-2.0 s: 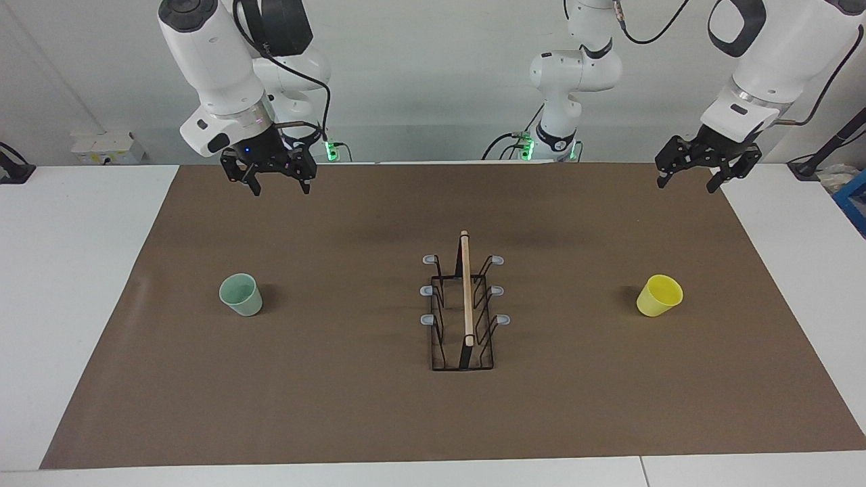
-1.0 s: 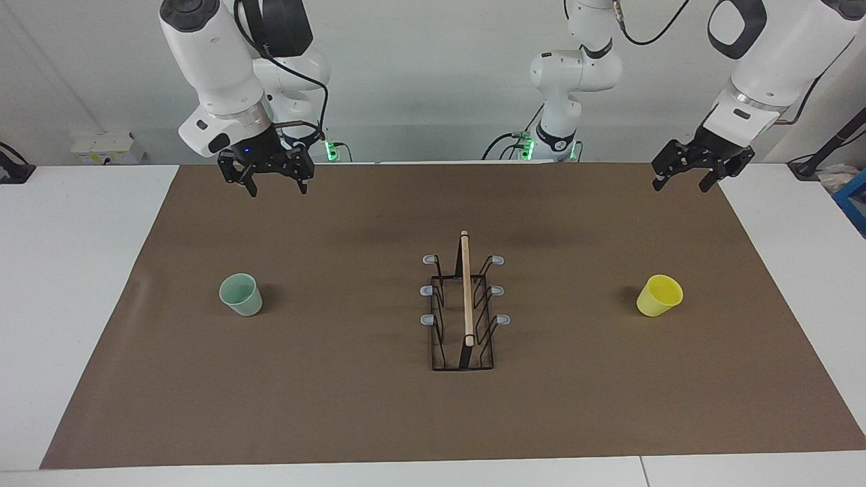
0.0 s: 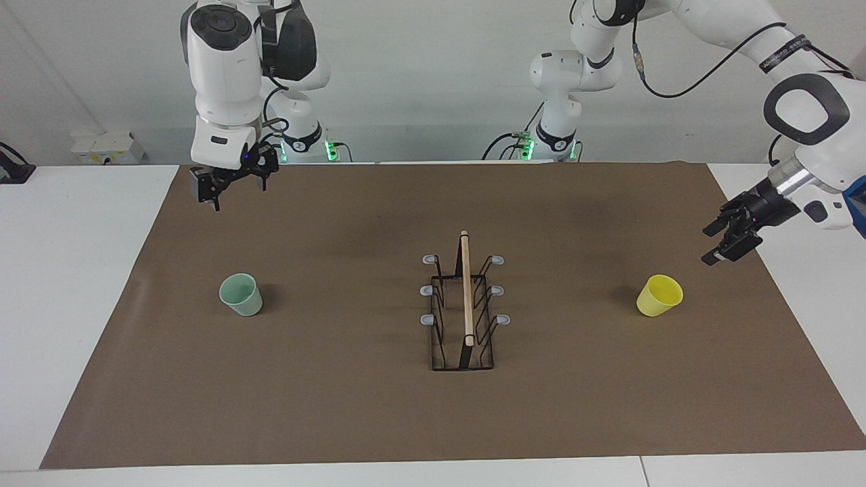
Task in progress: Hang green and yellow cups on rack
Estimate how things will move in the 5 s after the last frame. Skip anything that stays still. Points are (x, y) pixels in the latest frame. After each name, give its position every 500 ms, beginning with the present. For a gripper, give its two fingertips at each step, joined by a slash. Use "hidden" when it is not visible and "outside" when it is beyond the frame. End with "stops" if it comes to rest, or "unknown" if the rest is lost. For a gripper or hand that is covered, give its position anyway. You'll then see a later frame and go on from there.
yellow cup: (659, 295) (659, 295) (659, 295) (659, 295) (658, 295) (655, 298) (655, 302) (654, 294) (641, 273) (611, 265) (559, 257)
robot's left gripper: (707, 259)/(708, 233) (730, 312)/(713, 277) (724, 332)/(702, 298) (702, 328)/(681, 295) (679, 321)/(656, 290) (660, 325)/(636, 294) (652, 329)/(634, 308) (662, 325)/(646, 305) (651, 303)/(646, 285) (619, 292)/(625, 274) (562, 286)/(575, 269)
robot's right gripper: (216, 206)/(259, 189) (201, 206)/(241, 186) (207, 211)/(237, 188) (243, 245)/(259, 217) (258, 270)/(265, 241) (265, 293)/(269, 264) (269, 308)/(267, 280) (259, 315)/(259, 287) (256, 316)/(253, 289) (250, 319)/(244, 294) (245, 320)/(240, 295)

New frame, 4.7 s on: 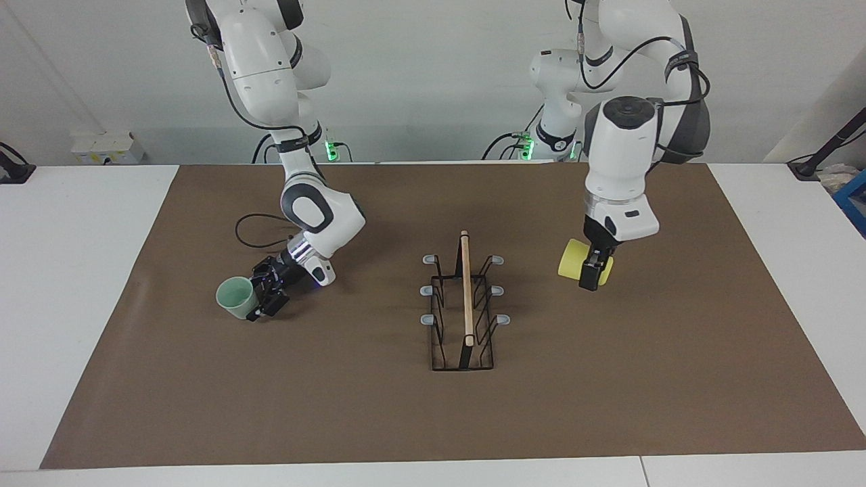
green cup: (238, 298) (237, 297) (234, 295) (232, 289) (246, 274) (271, 253) (311, 234) (362, 225) (393, 217) (388, 209) (397, 208)
yellow cup: (585, 262) (536, 253) (508, 248) (491, 262) (489, 270) stops
robot's left gripper: (594, 291)/(603, 273) (542, 280)/(555, 264) (511, 272)/(526, 257) (499, 269)/(518, 252) (506, 264)/(536, 242) (567, 252)/(608, 239) (626, 219)/(672, 219) (652, 201)/(700, 205) stops
robot's right gripper: (249, 319)/(244, 294) (242, 321)/(236, 297) (238, 318)/(234, 301) (235, 312)/(234, 295) (251, 299)/(258, 281) (278, 274)/(291, 256) (316, 250)/(334, 232) (367, 242)/(385, 222) (399, 236)/(412, 212) (402, 222)/(413, 198) (403, 219)/(415, 194)

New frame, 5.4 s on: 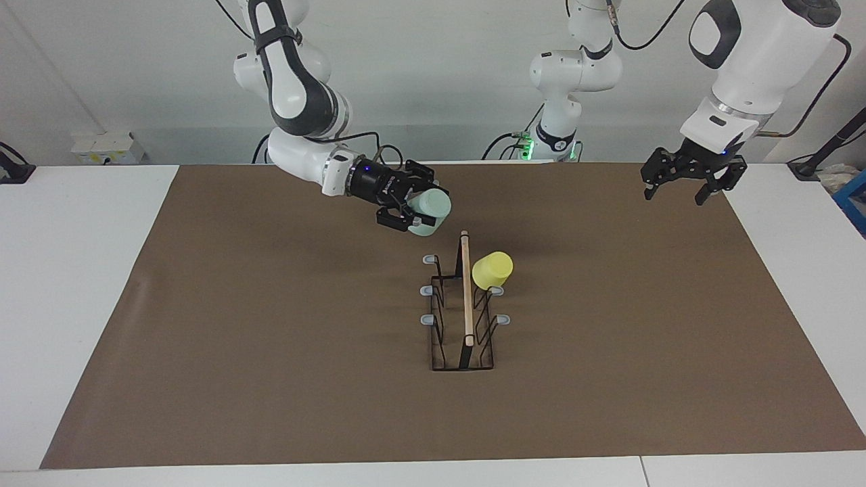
green cup: (428, 211) (431, 233) (440, 245) (439, 253) (438, 260) (438, 268) stops
robot's right gripper: (436, 222)/(448, 197) (439, 242)/(452, 219) (446, 254)/(459, 230) (445, 265)/(457, 242) (441, 270)/(454, 248) (437, 274)/(454, 243) (431, 271)/(452, 238) (419, 249)/(440, 218) (365, 238)/(380, 203) (300, 232)/(312, 196) (262, 237)/(289, 204)

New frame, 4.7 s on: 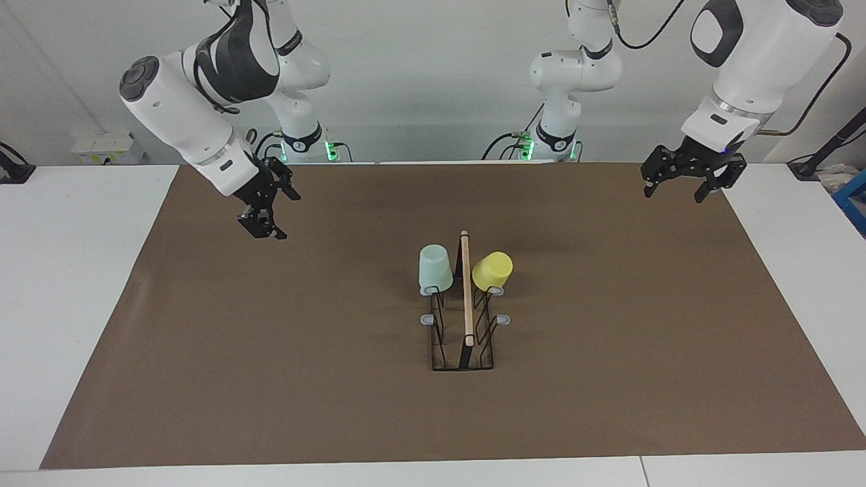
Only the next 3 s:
robot's right gripper: (284, 236)/(297, 201) (256, 236)/(289, 207) (240, 226)/(282, 213) (238, 197)/(281, 193) (236, 200)/(279, 197) stops

